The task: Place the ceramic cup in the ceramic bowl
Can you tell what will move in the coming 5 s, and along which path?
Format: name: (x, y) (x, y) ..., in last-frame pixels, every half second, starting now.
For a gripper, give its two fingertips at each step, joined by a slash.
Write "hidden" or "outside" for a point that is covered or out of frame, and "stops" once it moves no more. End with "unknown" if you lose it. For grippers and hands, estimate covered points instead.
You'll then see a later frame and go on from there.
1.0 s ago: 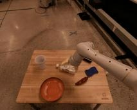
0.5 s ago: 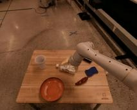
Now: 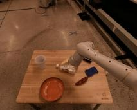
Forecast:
translucent white cup: (40, 62) (40, 62) (40, 62) (40, 62) (40, 62) (40, 62) (40, 62) (41, 62) (41, 62) (41, 63) (45, 66)
robot's right gripper: (73, 71)/(60, 66) (73, 71)/(60, 66) (73, 71)/(60, 66) (71, 67)/(58, 62) (65, 60)/(52, 58) (60, 58)/(46, 57) (56, 59)/(42, 59) (54, 60)/(41, 61) (51, 63)/(43, 63) (45, 63)/(44, 63) (49, 61)/(49, 61)

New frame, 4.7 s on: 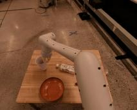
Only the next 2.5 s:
translucent white cup: (42, 63) (47, 68) (53, 73) (57, 77) (54, 81) (52, 83)
robot's right gripper: (45, 63)/(44, 63) (54, 62)/(53, 62) (62, 69)/(61, 69) (61, 80)/(60, 80) (61, 82)/(51, 83) (64, 81)/(49, 84)

